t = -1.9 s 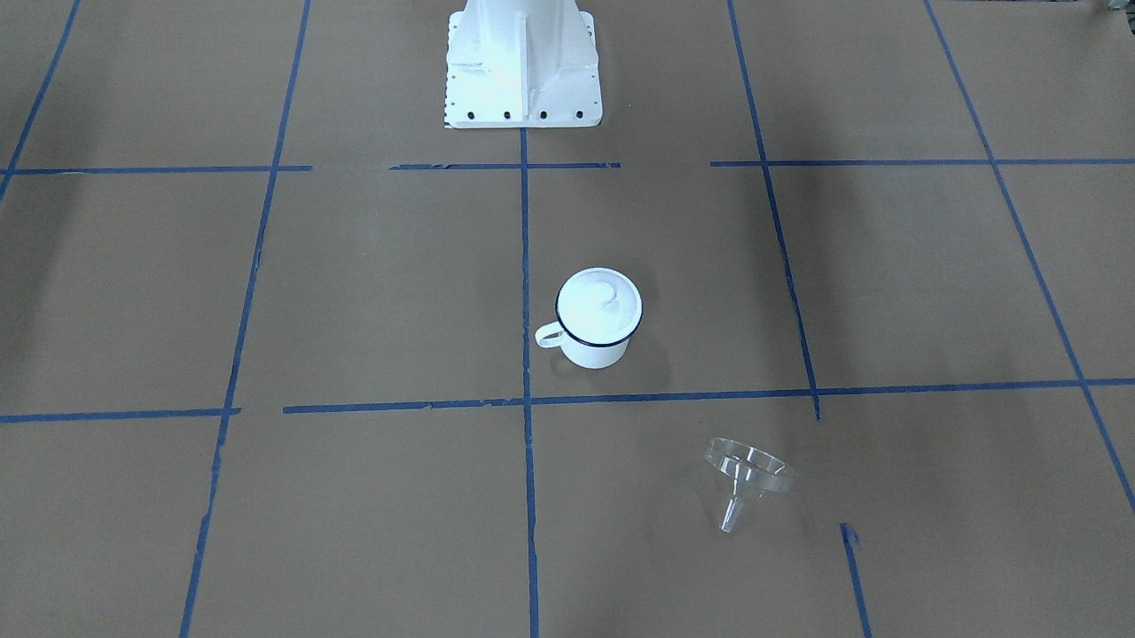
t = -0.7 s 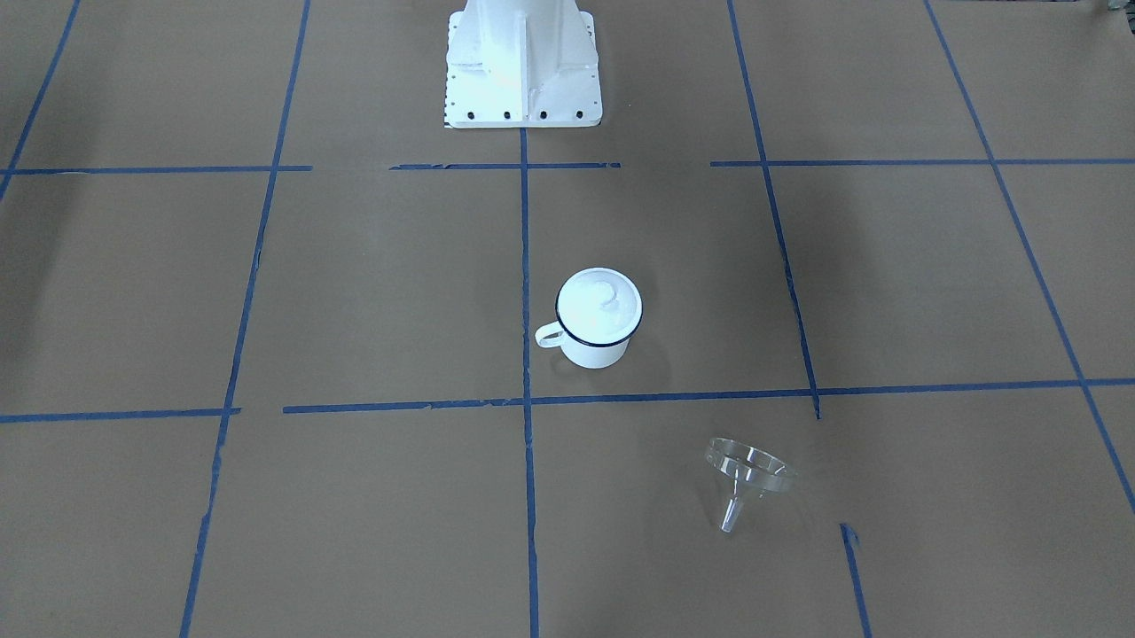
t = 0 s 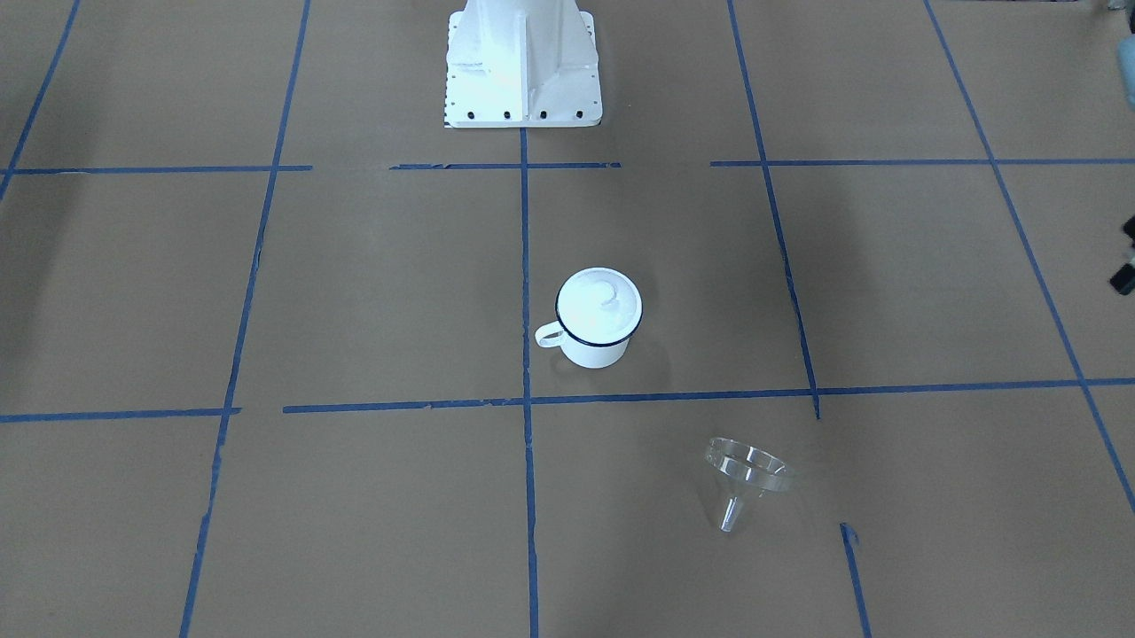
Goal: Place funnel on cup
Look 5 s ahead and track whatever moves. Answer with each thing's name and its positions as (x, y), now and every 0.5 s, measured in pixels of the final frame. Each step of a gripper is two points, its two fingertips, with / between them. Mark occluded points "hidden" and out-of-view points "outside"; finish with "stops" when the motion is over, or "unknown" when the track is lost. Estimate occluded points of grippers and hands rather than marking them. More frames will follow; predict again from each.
robot's left gripper: outside/(1074, 296) (871, 333)/(794, 316) (717, 313)/(638, 314) (646, 295)/(575, 302) (647, 292)/(584, 301) (624, 287)/(577, 291) (627, 285)/(580, 289) (630, 286)/(583, 290) (630, 290)/(583, 294) stops

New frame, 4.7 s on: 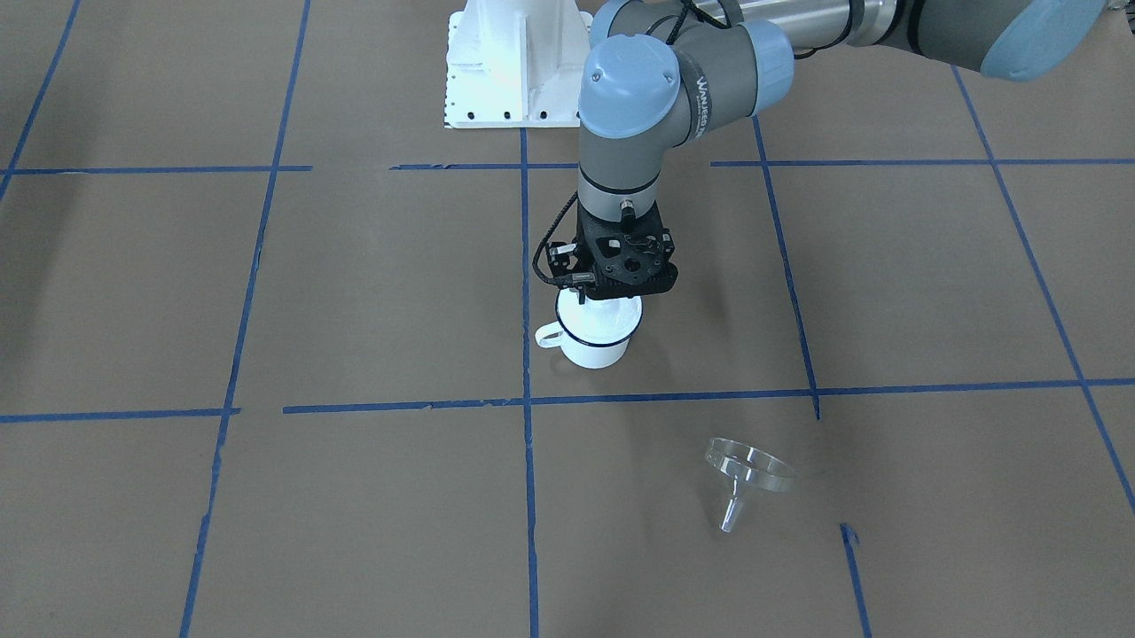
white round lid: (599, 301) (599, 301) (598, 301) (609, 279) (624, 250) stops
robot's left gripper: (630, 295)/(586, 300) (626, 298)/(589, 303) (616, 296)/(589, 299) (616, 280)/(590, 283) (647, 240)/(621, 241) (631, 223)/(608, 225) (629, 242)/(607, 244) (630, 245)/(608, 247) (648, 237)/(594, 240) (711, 266)/(644, 270) (757, 328)/(707, 343)

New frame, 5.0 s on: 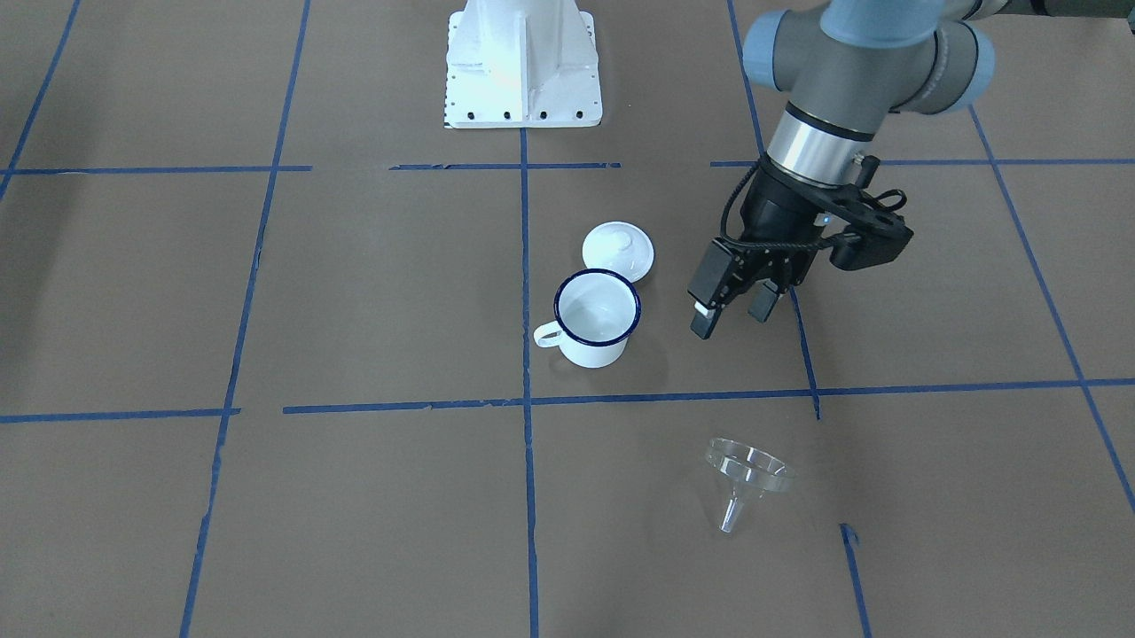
clear plastic funnel: (745, 477) (745, 477) (745, 477) (745, 477) (745, 477) (740, 478) (734, 480) (710, 414) (675, 313) (649, 284) (627, 283)
robot's left gripper: (756, 322)/(703, 336) (781, 404)/(764, 434) (782, 431)/(781, 464) (765, 447)/(767, 478) (763, 462)/(766, 488) (765, 475)/(766, 485) (750, 467)/(751, 469) (720, 373)/(720, 375) (674, 302)/(673, 304) (615, 301)/(613, 303) (598, 287)/(597, 289)

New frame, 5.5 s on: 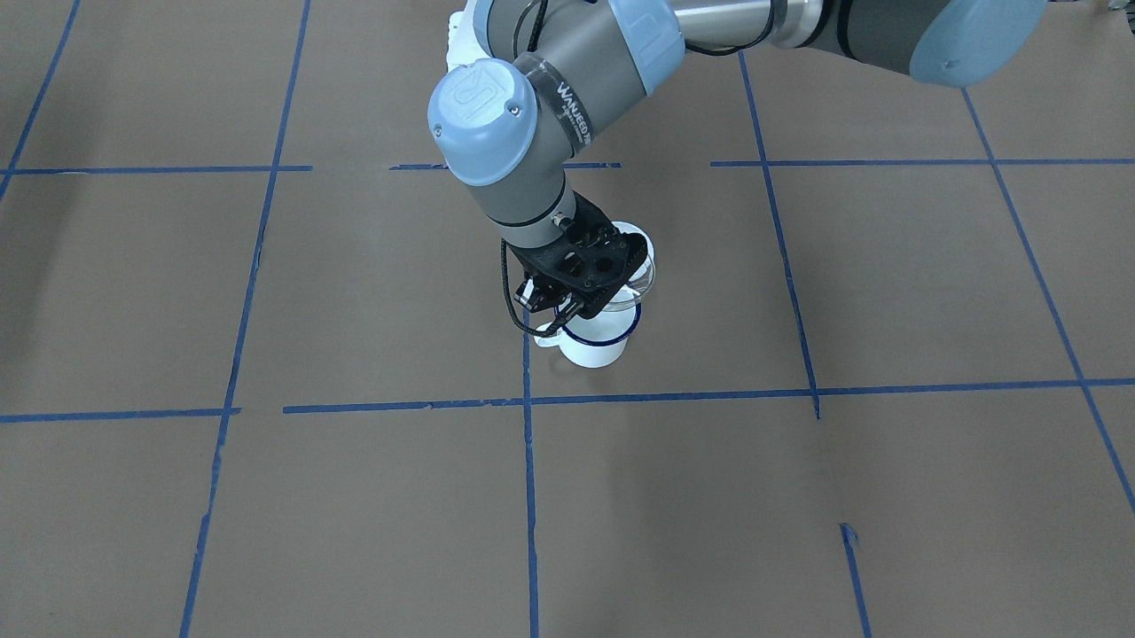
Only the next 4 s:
robot's left gripper: (584, 301)/(582, 303) (575, 310)/(573, 313) (583, 297)/(562, 317) (649, 257)/(582, 287) (895, 290)/(812, 294) outside outside outside outside

